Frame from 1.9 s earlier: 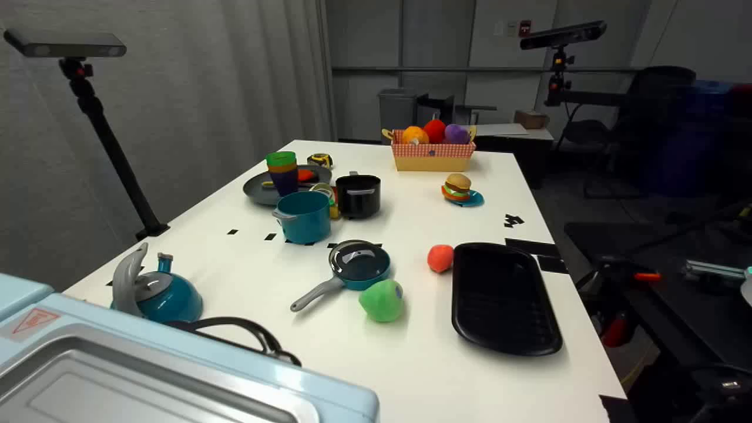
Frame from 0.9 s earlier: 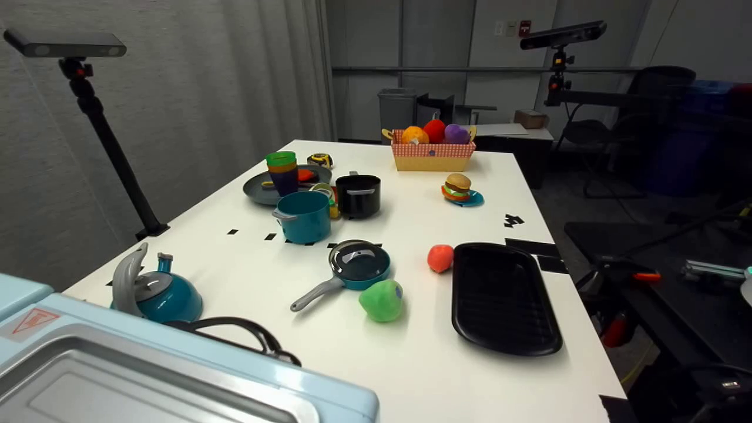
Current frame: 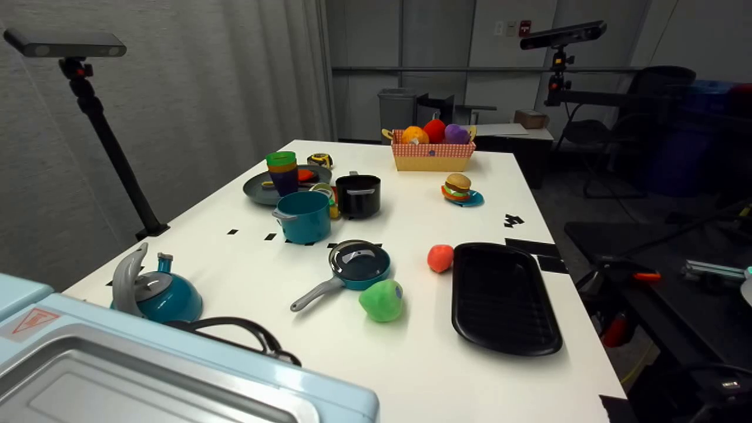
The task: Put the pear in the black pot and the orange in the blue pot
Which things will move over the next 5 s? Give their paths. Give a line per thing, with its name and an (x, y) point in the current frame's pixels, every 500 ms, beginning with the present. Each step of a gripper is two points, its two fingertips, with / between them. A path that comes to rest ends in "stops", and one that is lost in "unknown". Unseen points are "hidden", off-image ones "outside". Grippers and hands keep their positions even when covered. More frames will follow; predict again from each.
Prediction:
gripper: outside outside outside outside outside outside (563, 43)/(553, 33) (493, 115)/(458, 134) (448, 162)/(408, 180) (426, 205)/(380, 222) (426, 211)/(380, 227)

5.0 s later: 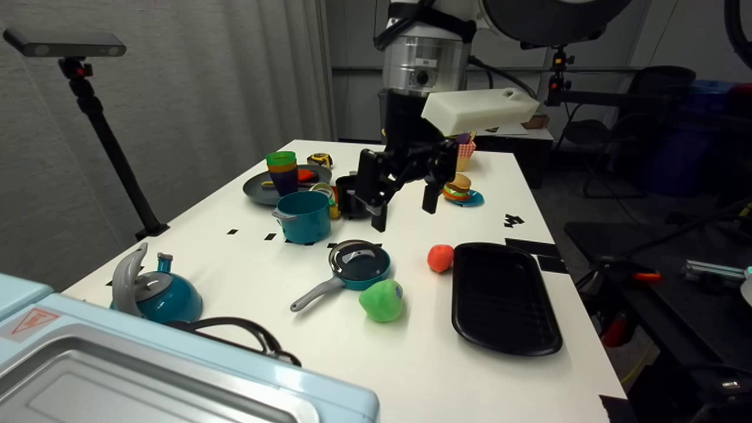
green plush pear: (382, 301) (382, 301) (382, 301) (382, 301) (382, 301) (381, 299) (382, 285) (380, 234) (375, 159) (376, 130) (372, 126)
gripper: (426, 211)/(380, 227) (428, 237)/(381, 251) (416, 261)/(368, 272) (413, 280)/(365, 293) (410, 295)/(361, 309) (398, 298)/(358, 310) (384, 287)/(369, 293) (382, 243)/(374, 245) (374, 163)/(367, 164) (377, 136)/(369, 136) (374, 133)/(367, 133)

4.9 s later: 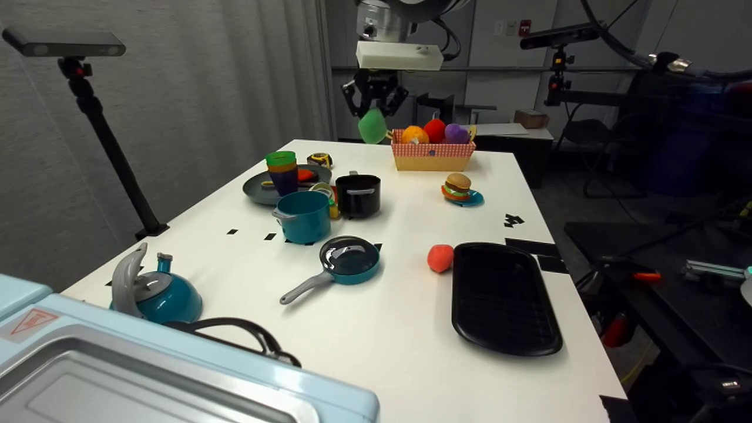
green plush pear: (372, 126) (366, 129) (356, 130) (351, 130) (348, 133) (350, 168) (350, 189) stops
gripper: (374, 132)/(367, 132) (370, 137)/(362, 137) (360, 137)/(354, 137) (355, 136)/(348, 136) (357, 134)/(342, 134) (368, 130)/(332, 129) (367, 130)/(329, 130) (358, 130)/(318, 130) (369, 127)/(328, 135) (398, 129)/(362, 145) (439, 149)/(406, 168)

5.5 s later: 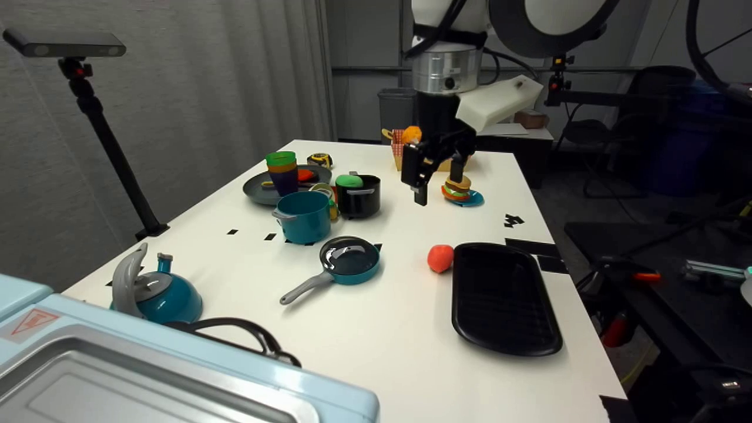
small reddish toy orange: (441, 258) (441, 258) (441, 258) (441, 258) (441, 258) (436, 255) (430, 250) (397, 221) (353, 181) (319, 174) (307, 175)
gripper: (454, 181)/(422, 202) (448, 206)/(417, 228) (448, 228)/(421, 252) (445, 236)/(419, 261) (447, 244)/(422, 269) (442, 255)/(429, 269) (431, 255)/(426, 259) (401, 223)/(396, 227) (350, 179)/(344, 183) (316, 172)/(310, 175) (310, 174)/(303, 176)

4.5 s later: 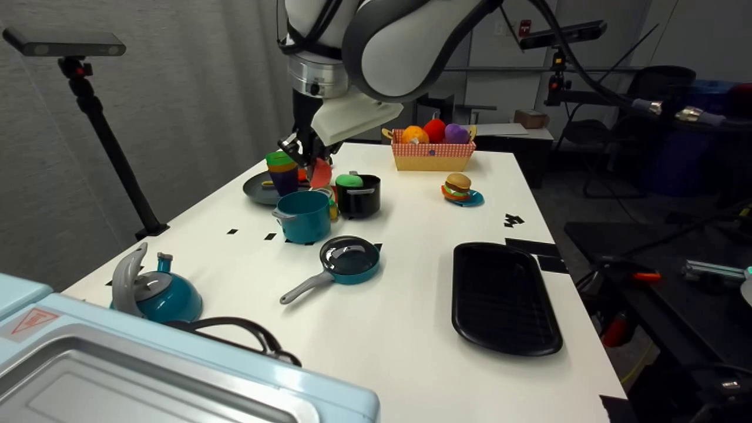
small reddish toy orange: (320, 174) (308, 175) (302, 177) (302, 191) (302, 205) (302, 217) stops
gripper: (318, 172)/(311, 175) (310, 174)/(304, 176) (306, 176)/(297, 178) (313, 170)/(281, 179) (312, 168)/(272, 179) (306, 177)/(266, 192) (320, 166)/(280, 184) (364, 158)/(330, 181) (419, 161)/(395, 191) (434, 149)/(410, 175) (439, 149)/(415, 174)

